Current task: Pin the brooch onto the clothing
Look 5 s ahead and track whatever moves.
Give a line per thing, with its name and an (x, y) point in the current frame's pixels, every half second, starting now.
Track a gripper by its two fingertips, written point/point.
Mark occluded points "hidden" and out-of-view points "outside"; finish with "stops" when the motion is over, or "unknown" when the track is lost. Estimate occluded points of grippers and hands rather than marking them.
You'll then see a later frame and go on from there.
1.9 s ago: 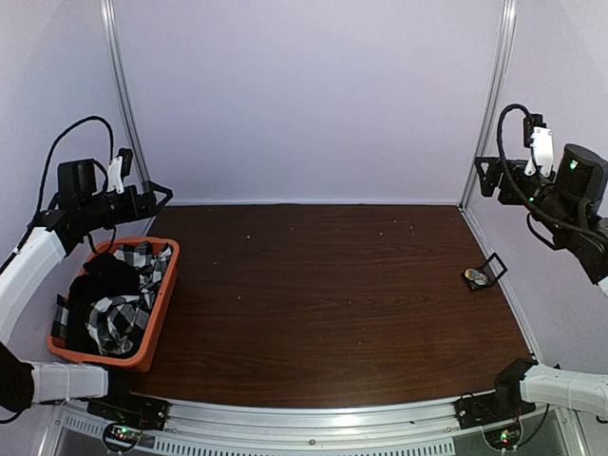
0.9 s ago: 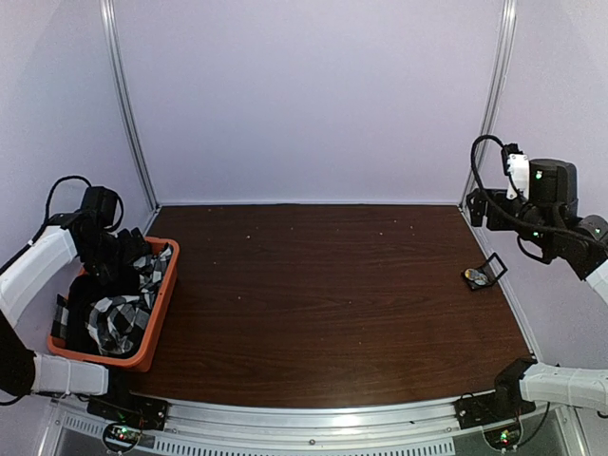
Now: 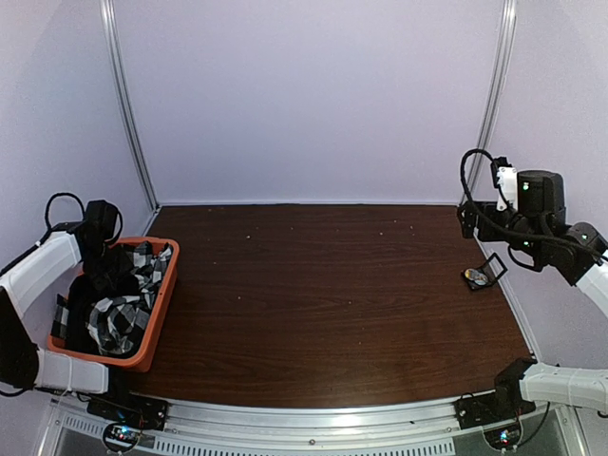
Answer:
black T-shirt: (99, 294) (102, 276) (147, 266) (194, 274) (190, 294) (190, 294) (190, 294) (234, 217) (352, 237) (367, 268) (349, 275)
black-and-white checkered shirt: (122, 300) (123, 299) (135, 289) (144, 284) (144, 284) (144, 284) (144, 284) (149, 285) (137, 289) (130, 294) (126, 294)
left gripper: (120, 273)/(123, 277) (128, 219)/(132, 225) (214, 205)/(216, 211) (299, 235)/(299, 241) (282, 203)/(283, 209) (208, 220)/(209, 228) (169, 232)/(171, 243) (166, 234)/(168, 245) (173, 264)/(170, 273) (162, 294)/(157, 301) (210, 245)/(210, 251)
right gripper: (457, 209)/(460, 214) (450, 207)/(453, 212) (437, 203)/(440, 208) (408, 216)/(410, 221) (332, 263)/(336, 268) (288, 291)/(295, 300) (270, 307)/(273, 312) (336, 160)/(336, 166) (358, 129)/(358, 135) (348, 153)/(348, 159) (346, 168)/(346, 174)

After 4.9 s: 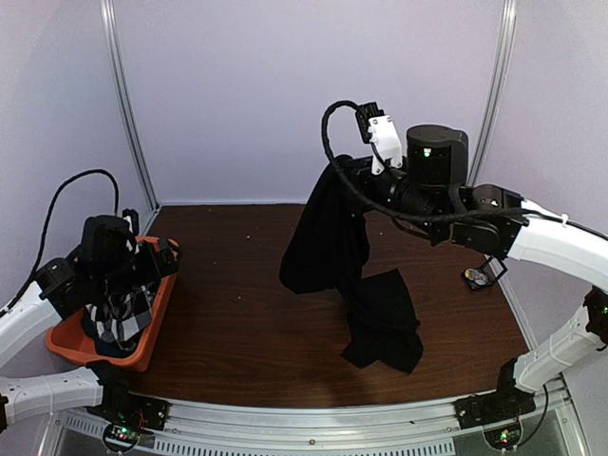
black T-shirt: (349, 274) (351, 277) (351, 288) (351, 288) (340, 280) (335, 292) (333, 291) (326, 292) (321, 284) (325, 268) (331, 264)
left gripper: (180, 250)/(180, 256) (300, 229)/(301, 234) (315, 211)/(331, 237) (328, 227)/(330, 233) (297, 207)/(298, 213) (292, 220)/(293, 225) (290, 220)/(291, 225) (286, 222)/(287, 228) (275, 217)/(276, 223) (260, 201)/(261, 207) (256, 192)/(257, 198)
right gripper: (342, 165)/(342, 171) (357, 177)/(357, 182) (348, 194)/(348, 200) (348, 195)/(348, 200) (346, 228)/(351, 243) (365, 253)/(371, 270) (335, 275)/(343, 290) (324, 268)/(325, 275) (342, 253)/(342, 259) (392, 220)/(391, 225) (413, 205)/(412, 210)

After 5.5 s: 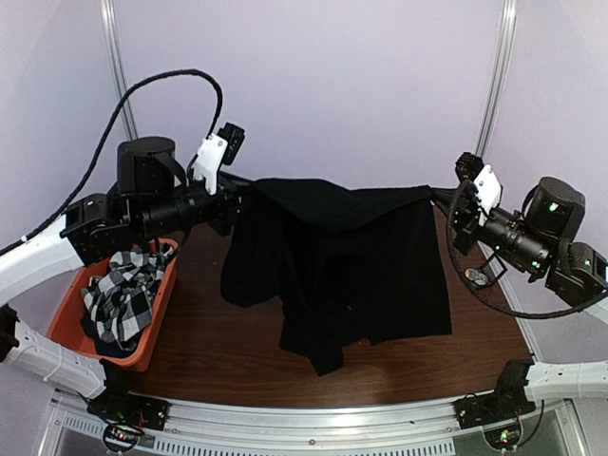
black T-shirt: (337, 261) (316, 320) (316, 323) (316, 323) (316, 323) (316, 323) (316, 323) (315, 322) (313, 324) (313, 325) (313, 317)
left gripper: (254, 183)/(254, 189) (253, 273)/(255, 277) (275, 328)/(284, 322) (286, 328)/(303, 321) (282, 337)/(304, 330) (293, 334)/(301, 331) (295, 333)/(299, 330) (285, 308)/(289, 304) (268, 303)/(273, 300) (261, 303)/(266, 300) (262, 282)/(266, 278)
right gripper: (431, 191)/(430, 197) (381, 275)/(382, 280) (373, 288)/(376, 293) (378, 278)/(380, 282) (380, 275)/(382, 279) (380, 275)/(382, 280) (379, 277)/(381, 282) (376, 279)/(379, 287) (365, 291)/(373, 304) (362, 300)/(367, 307) (367, 282)/(370, 287)

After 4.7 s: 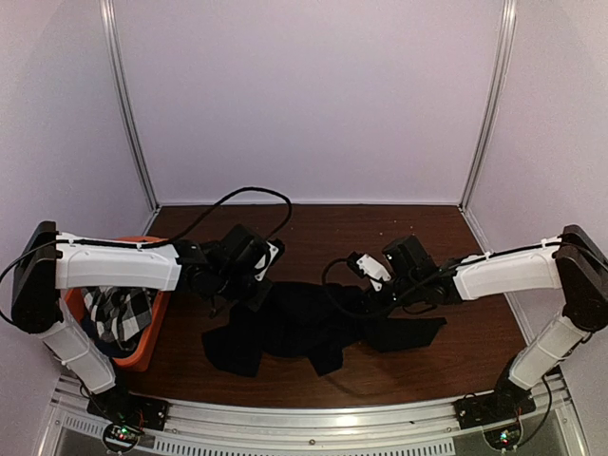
black T-shirt: (313, 325) (313, 313) (325, 225) (337, 216) (336, 257) (320, 306) stops
left gripper: (259, 302)/(264, 299) (263, 271)/(267, 267) (244, 141)/(244, 147) (236, 110)/(236, 118) (235, 151)/(235, 158) (256, 230)/(260, 227) (266, 236)/(270, 235) (263, 246)/(269, 245) (261, 271)/(271, 270) (259, 294)/(274, 293) (263, 294)/(268, 293)
right gripper: (361, 302)/(365, 307) (370, 271)/(373, 276) (441, 175)/(439, 182) (482, 152)/(480, 159) (438, 166)/(437, 172) (385, 239)/(387, 244) (368, 229)/(370, 234) (351, 229)/(355, 236) (361, 254)/(368, 265) (368, 280)/(378, 293) (368, 291)/(373, 295)

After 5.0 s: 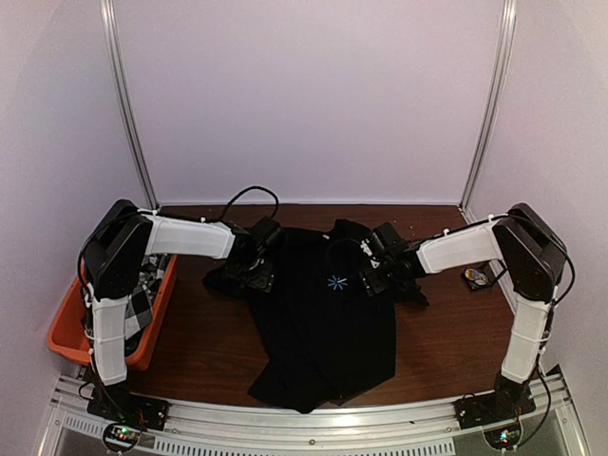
black T-shirt: (317, 307) (312, 297) (310, 295) (310, 294) (310, 294) (310, 294) (310, 294) (314, 290) (317, 286) (315, 290) (320, 297)
left gripper: (263, 294)/(268, 293) (241, 291)/(245, 290) (234, 261)/(246, 256) (254, 310)/(261, 300) (274, 339)/(284, 323) (280, 346)/(290, 333) (277, 340)/(282, 337) (280, 309)/(283, 306) (282, 281)/(285, 277) (278, 291)/(282, 287) (280, 313)/(287, 303)
right gripper: (368, 292)/(372, 294) (370, 278)/(375, 281) (374, 264)/(382, 271) (383, 295)/(387, 308) (389, 318)/(390, 332) (382, 328)/(385, 339) (383, 332)/(385, 338) (378, 333)/(380, 338) (372, 334)/(374, 339) (371, 338)/(373, 343) (398, 314)/(399, 323)

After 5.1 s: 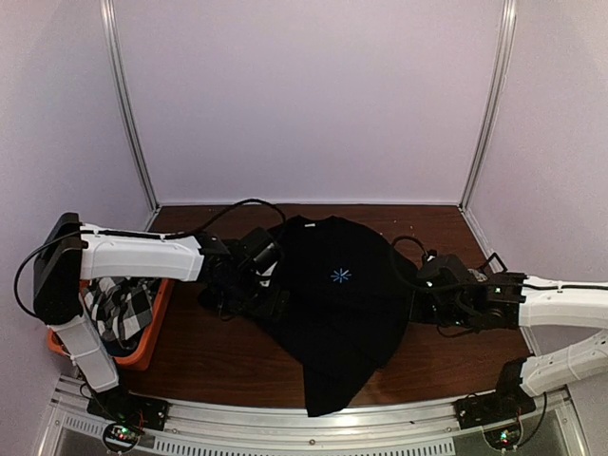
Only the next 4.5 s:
black T-shirt: (321, 299) (321, 301) (321, 301) (321, 301) (321, 297) (320, 281) (319, 278) (316, 278) (311, 284) (311, 305)
left gripper: (281, 318)/(289, 307) (281, 334)/(290, 318) (284, 339)/(295, 323) (282, 340)/(287, 336) (279, 321)/(284, 317) (259, 256)/(262, 251) (236, 244)/(239, 239) (232, 234)/(235, 229) (221, 240)/(223, 234) (222, 267)/(225, 261)
right gripper: (405, 308)/(406, 317) (404, 311)/(406, 324) (401, 309)/(403, 316) (404, 307)/(406, 313) (404, 305)/(406, 311) (392, 270)/(394, 276) (411, 254)/(412, 260) (410, 247)/(412, 253) (411, 257)/(412, 263) (416, 270)/(417, 276)

